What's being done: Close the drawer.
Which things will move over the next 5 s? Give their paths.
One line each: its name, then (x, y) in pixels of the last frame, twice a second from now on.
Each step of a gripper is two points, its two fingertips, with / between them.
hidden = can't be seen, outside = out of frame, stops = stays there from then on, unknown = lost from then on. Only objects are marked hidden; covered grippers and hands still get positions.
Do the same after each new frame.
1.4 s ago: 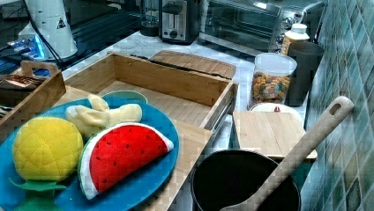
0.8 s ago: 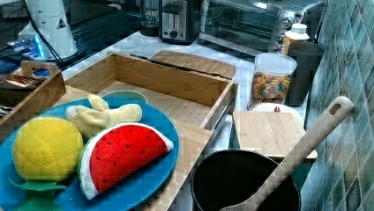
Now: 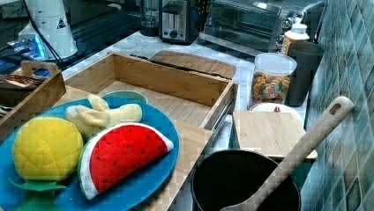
wooden drawer with black handle: (153, 96) (153, 96) (153, 96) (153, 96) (153, 96) (150, 99) (133, 113) (117, 128) hidden hidden hidden
black robot gripper: (199, 30)/(202, 27) (194, 41)/(198, 39) (193, 52)/(197, 50) (192, 63)/(195, 61) (185, 67)/(188, 66) (175, 73)/(179, 71) (159, 85)/(164, 83) (144, 98)/(149, 96) (134, 105)/(139, 103) (128, 109)/(133, 107) (129, 109)/(135, 106)

